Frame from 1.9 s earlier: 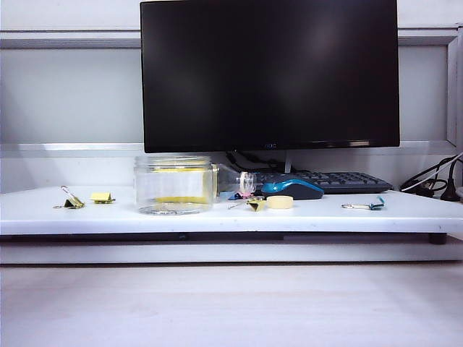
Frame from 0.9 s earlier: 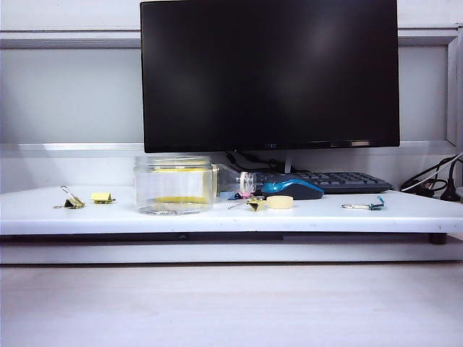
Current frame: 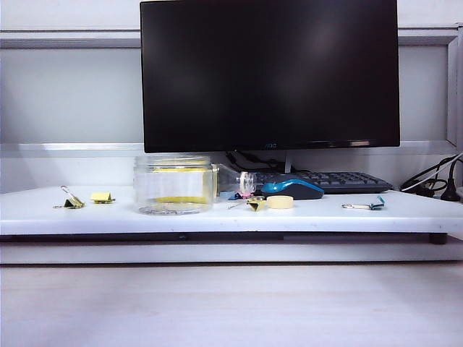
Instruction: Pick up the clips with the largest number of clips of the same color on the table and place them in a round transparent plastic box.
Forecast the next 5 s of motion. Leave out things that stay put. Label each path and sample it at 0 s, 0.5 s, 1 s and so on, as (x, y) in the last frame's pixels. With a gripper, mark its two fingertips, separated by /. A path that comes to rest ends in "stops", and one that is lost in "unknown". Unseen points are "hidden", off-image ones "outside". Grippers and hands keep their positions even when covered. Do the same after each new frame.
yellow binder clip: (71, 200) (71, 200) (71, 200) (71, 200) (71, 200) (71, 200) (72, 200) (73, 200) (76, 200) (84, 187) (105, 123)
robot's left gripper: outside outside/(32, 76) (39, 179)/(82, 165) (44, 177)/(86, 163) (53, 186)/(94, 170) (64, 193)/(97, 181) (64, 193)/(98, 181) (65, 198)/(98, 187) (78, 194)/(86, 191) (86, 191)/(88, 190) (97, 111)/(99, 110)

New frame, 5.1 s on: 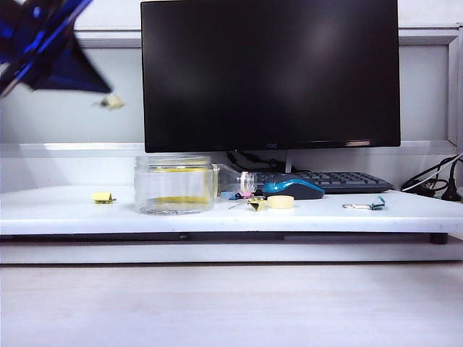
yellow binder clip: (111, 102) (129, 147) (148, 192) (153, 201) stops
yellow binder clip: (102, 197) (102, 197) (102, 197) (102, 197) (102, 197) (102, 197) (102, 197) (103, 197) (110, 197) (116, 197) (117, 197)
robot's left gripper: (108, 94)/(110, 92) (160, 111)/(162, 109) (162, 142)/(174, 136) (131, 122)/(145, 119) (97, 144)/(127, 144) (94, 180)/(124, 180) (95, 186)/(125, 187) (93, 191)/(123, 192) (103, 191)/(119, 191) (107, 191)/(119, 191) (111, 191)/(117, 191)

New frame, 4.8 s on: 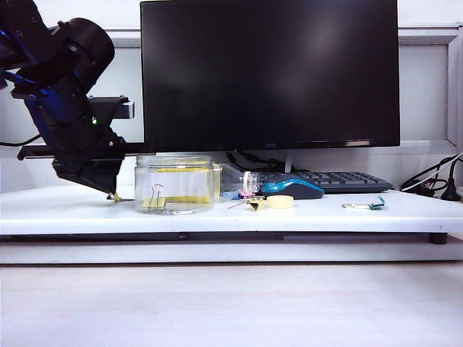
robot's left gripper: (111, 191)/(117, 191) (110, 184)/(116, 184) (106, 159)/(124, 155) (101, 169)/(126, 160) (97, 183)/(130, 173) (99, 200)/(132, 191) (99, 197)/(132, 192) (107, 196)/(137, 193) (112, 200)/(139, 197) (116, 202)/(132, 201) (120, 201)/(127, 200)

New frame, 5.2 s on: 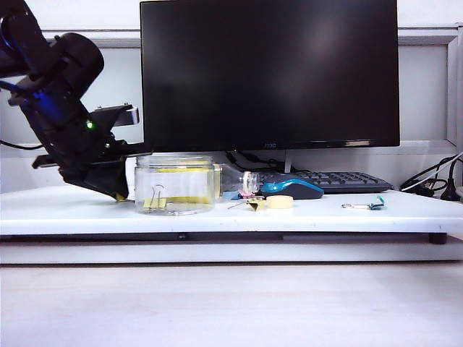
yellow binder clip: (122, 196) (119, 151) (140, 118) (150, 121) (178, 137) (173, 140) (163, 196) (169, 202) stops
robot's left gripper: (118, 199)/(125, 199) (113, 150)/(121, 149) (137, 118)/(144, 115) (152, 124)/(158, 120) (179, 136)/(186, 133) (173, 137)/(180, 135) (172, 157)/(182, 154) (171, 84)/(189, 77) (121, 75)/(140, 68) (111, 89)/(130, 83) (76, 98)/(96, 92)
robot's right gripper: outside outside outside outside outside outside outside outside outside (410, 63)/(423, 76) (317, 92)/(333, 104)

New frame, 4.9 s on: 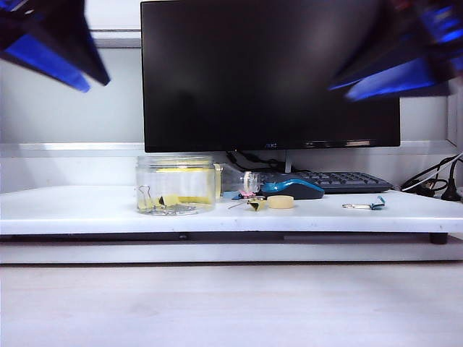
yellow binder clip: (254, 205) (254, 205) (254, 205) (254, 205) (254, 205) (254, 205) (253, 205) (241, 189) (221, 153) (193, 124) (169, 142)
robot's left gripper: (88, 88)/(107, 82) (54, 108)/(75, 99) (82, 91)/(102, 77) (91, 103)/(109, 87) (91, 103)/(109, 87) (93, 99)/(111, 83) (94, 96)/(112, 81) (93, 101)/(111, 86) (93, 102)/(111, 87) (81, 107)/(101, 96) (80, 109)/(100, 98)
robot's right gripper: (335, 82)/(351, 94) (283, 125)/(301, 137) (265, 145)/(281, 154) (254, 170)/(270, 175) (259, 193)/(272, 190) (259, 202)/(271, 196) (246, 200)/(259, 193) (246, 211)/(253, 206) (242, 191)/(249, 188) (190, 125)/(198, 125) (162, 140)/(170, 140)

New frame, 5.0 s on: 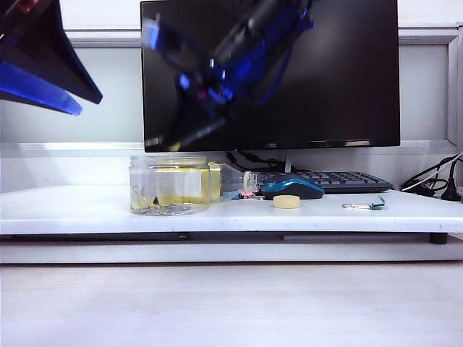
yellow binder clip: (167, 144) (183, 194) (187, 202) stops
robot's left gripper: (79, 110)/(99, 99) (76, 115)/(97, 104) (82, 105)/(102, 94) (79, 29)/(99, 17) outside outside outside outside outside outside outside
robot's right gripper: (162, 145)/(171, 145) (160, 156)/(173, 154) (157, 104)/(172, 103) outside outside outside outside outside outside outside outside

